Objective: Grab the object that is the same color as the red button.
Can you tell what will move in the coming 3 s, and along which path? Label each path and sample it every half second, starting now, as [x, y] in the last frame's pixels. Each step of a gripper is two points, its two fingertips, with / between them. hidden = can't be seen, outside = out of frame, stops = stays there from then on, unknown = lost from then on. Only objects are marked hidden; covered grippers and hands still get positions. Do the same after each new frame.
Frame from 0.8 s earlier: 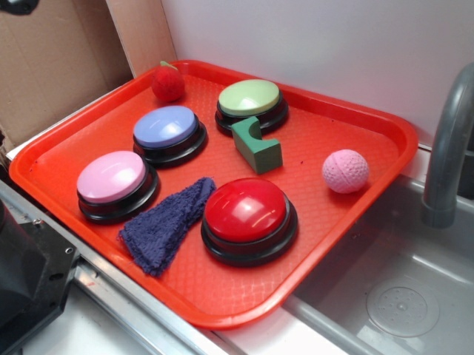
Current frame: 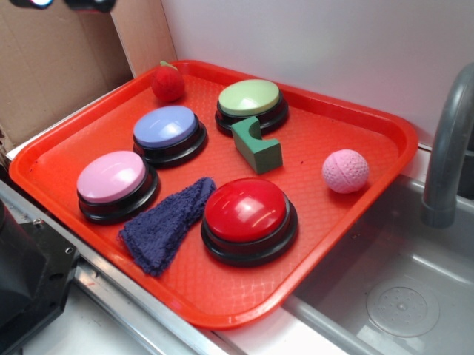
red plush strawberry: [168, 84] [168, 84] [168, 84] [170, 82] [173, 81] [169, 65] [163, 47]
robot's right gripper: [43, 10]/[91, 12] [102, 35]/[158, 27] [134, 65]/[182, 52] [152, 86]/[197, 75] [163, 95]/[193, 88] [165, 91]/[189, 87] [165, 52]/[191, 52]

